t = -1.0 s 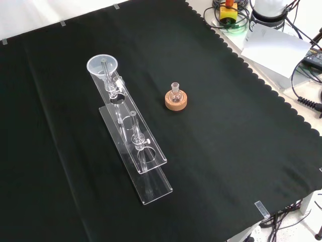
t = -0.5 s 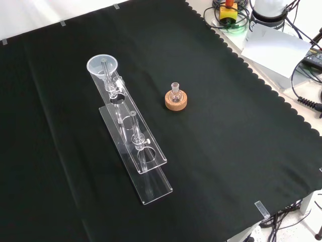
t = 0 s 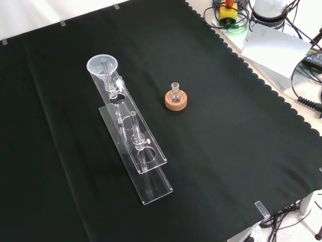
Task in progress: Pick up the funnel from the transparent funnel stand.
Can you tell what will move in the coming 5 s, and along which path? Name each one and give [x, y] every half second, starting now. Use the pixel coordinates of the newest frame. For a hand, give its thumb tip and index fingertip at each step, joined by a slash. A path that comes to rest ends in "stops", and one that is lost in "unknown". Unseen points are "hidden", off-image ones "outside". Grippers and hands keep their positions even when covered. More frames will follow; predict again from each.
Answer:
translucent plastic funnel: [103, 69] [103, 69] [103, 69] [103, 69] [103, 69] [103, 69] [103, 69] [103, 69] [103, 69] [104, 65] [105, 62]
five-fingered robot hand: outside outside [133, 6]/[101, 2] [119, 29]/[86, 25] [115, 52]/[80, 49] [120, 63]/[81, 62] [127, 68]/[81, 68] [127, 68]/[80, 69] [124, 69]/[78, 71] [124, 67]/[81, 68] [124, 66]/[84, 65]

